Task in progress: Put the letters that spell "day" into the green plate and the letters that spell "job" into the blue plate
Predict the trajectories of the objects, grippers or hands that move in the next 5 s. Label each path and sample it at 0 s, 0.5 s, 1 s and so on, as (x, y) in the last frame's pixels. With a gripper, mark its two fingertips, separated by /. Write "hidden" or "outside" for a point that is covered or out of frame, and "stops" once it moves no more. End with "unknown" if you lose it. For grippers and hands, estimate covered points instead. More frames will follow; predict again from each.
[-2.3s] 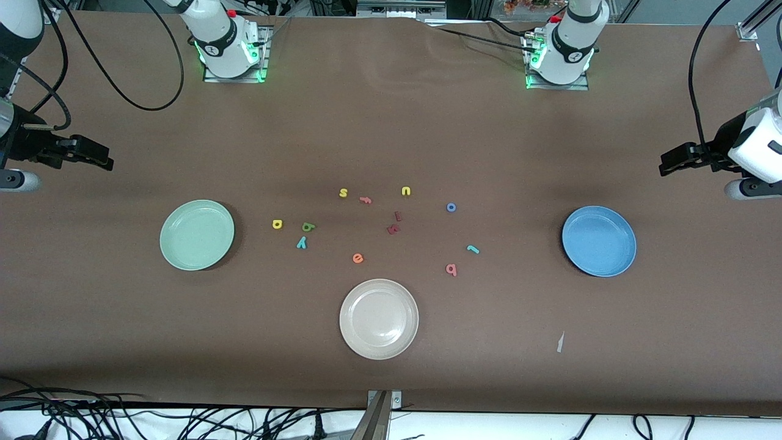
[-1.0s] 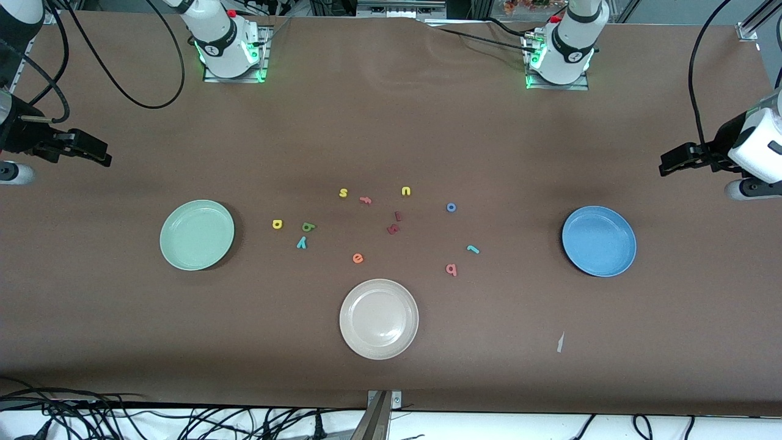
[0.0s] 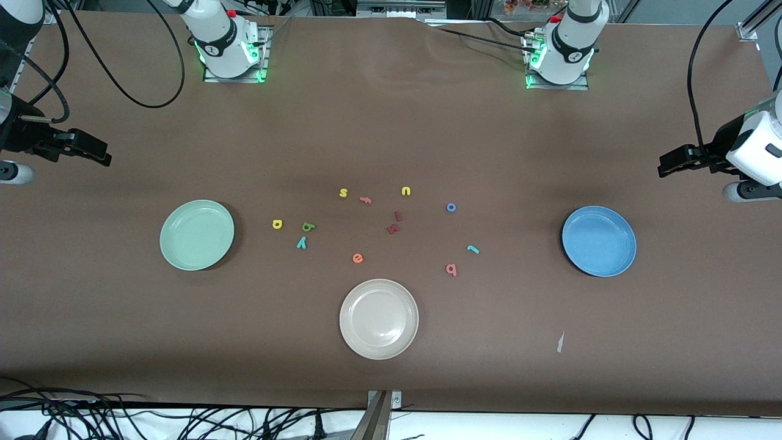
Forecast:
robot's left gripper: (661, 172)/(708, 168) (661, 173)/(708, 169) (661, 173)/(708, 169) (661, 173)/(708, 169) (661, 173)/(708, 169) (661, 173)/(708, 169) (661, 173)/(708, 169) (653, 175)/(700, 171) (556, 196)/(598, 190) (494, 234)/(529, 222) (479, 264)/(501, 240)
robot's right gripper: (60, 158)/(107, 162) (63, 158)/(110, 162) (67, 158)/(113, 161) (71, 158)/(118, 161) (78, 159)/(123, 161) (82, 159)/(125, 166) (82, 160)/(125, 164) (86, 164)/(129, 168) (144, 194)/(184, 202) (200, 227)/(236, 237) (232, 231)/(264, 244)

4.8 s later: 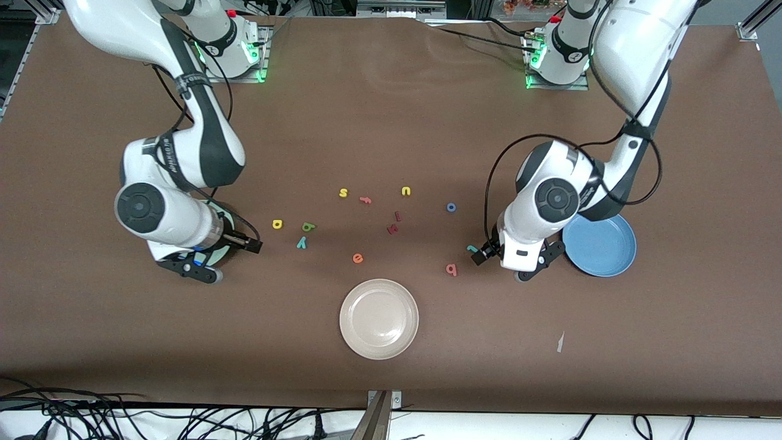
yellow letter d: (277, 224) (277, 224) (277, 224) hidden hidden hidden hidden hidden hidden hidden (209, 243)
teal letter j: (473, 249) hidden hidden hidden hidden hidden hidden hidden hidden (594, 235) (594, 235)
robot's left gripper: (479, 256)/(505, 236) (474, 271)/(490, 244) (469, 269)/(482, 242) (466, 263)/(473, 248) (469, 258)/(470, 255) (512, 249)/(515, 246) (574, 236)/(578, 235) (606, 237)/(610, 238) (592, 233)/(610, 235) (508, 224)/(541, 222) (455, 206)/(486, 204)
robot's right gripper: (219, 234)/(253, 246) (237, 229)/(268, 242) (252, 223)/(281, 236) (257, 222)/(285, 234) (265, 220)/(291, 232) (271, 221)/(288, 229) (278, 224)/(286, 228) (228, 233)/(236, 239) (188, 234)/(196, 242) (186, 233)/(194, 240) (191, 229)/(207, 245)

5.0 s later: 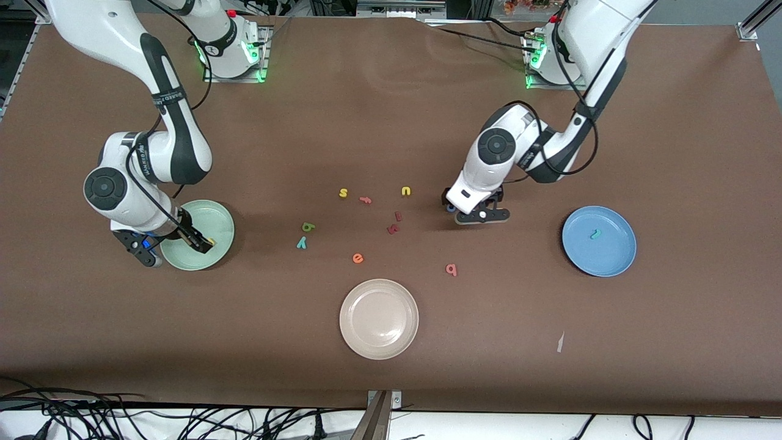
robot's left gripper: (452, 205)/(484, 203) (439, 204)/(468, 203) (441, 203)/(458, 203) (442, 204)/(454, 204) (444, 205)/(452, 205) (451, 206)/(459, 206) (509, 225)/(518, 226) (579, 232)/(587, 235) (570, 232)/(595, 241) (495, 252)/(529, 254) (450, 267)/(482, 262)
robot's right gripper: (190, 228)/(207, 245) (204, 225)/(223, 249) (229, 227)/(249, 252) (271, 226)/(294, 247) (281, 233)/(306, 251) (290, 233)/(315, 248) (290, 236)/(312, 248) (299, 241)/(306, 246) (295, 246)/(302, 250) (238, 254)/(244, 259) (192, 253)/(198, 260)

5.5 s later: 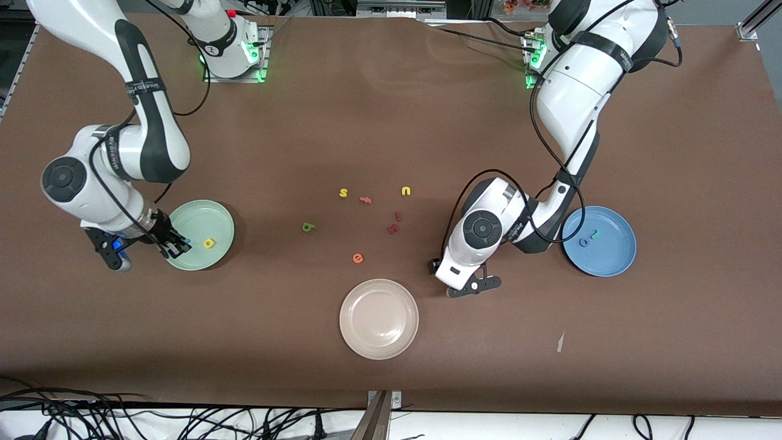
green letter a: (308, 226) (308, 226) (308, 226) (308, 226) hidden hidden hidden (310, 231) (298, 239) (251, 244) (200, 248)
robot's left gripper: (439, 269)/(468, 262) (437, 268)/(461, 262) (442, 270)/(453, 267) (461, 272)/(470, 269) (531, 255)/(541, 255) (580, 236)/(590, 238) (577, 232)/(587, 234) (592, 231)/(626, 235) (605, 222)/(642, 225) (646, 206)/(685, 204) (656, 171)/(706, 171)
robot's right gripper: (183, 242)/(188, 249) (197, 230)/(207, 244) (191, 213)/(210, 237) (238, 207)/(254, 234) (287, 213)/(300, 239) (295, 215)/(308, 240) (301, 217)/(313, 241) (306, 228)/(311, 237) (294, 235)/(298, 244) (242, 252)/(245, 263) (199, 246)/(202, 257)

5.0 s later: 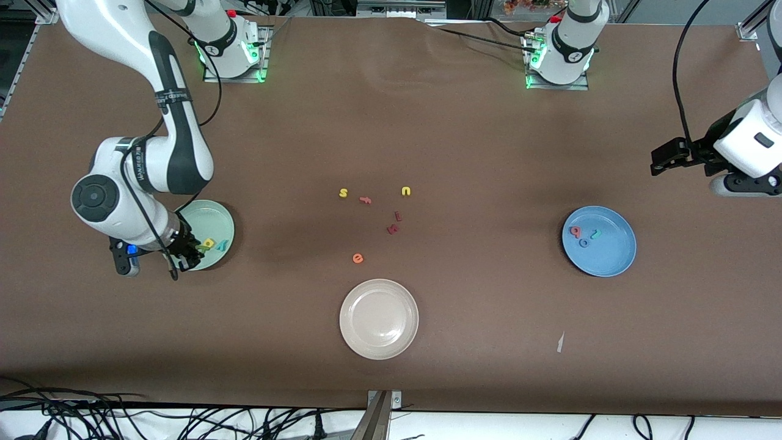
green letter a: (197, 248) (191, 234) (189, 227) (189, 221) stops
robot's right gripper: (197, 246)/(200, 256) (181, 232)/(184, 242) (185, 222)/(188, 232) (170, 211)/(180, 238) (157, 216)/(164, 243) (120, 197)/(138, 222) (95, 188)/(132, 203) (103, 193)/(134, 208) (74, 169)/(116, 171) (62, 170)/(109, 169) (48, 167)/(97, 167)

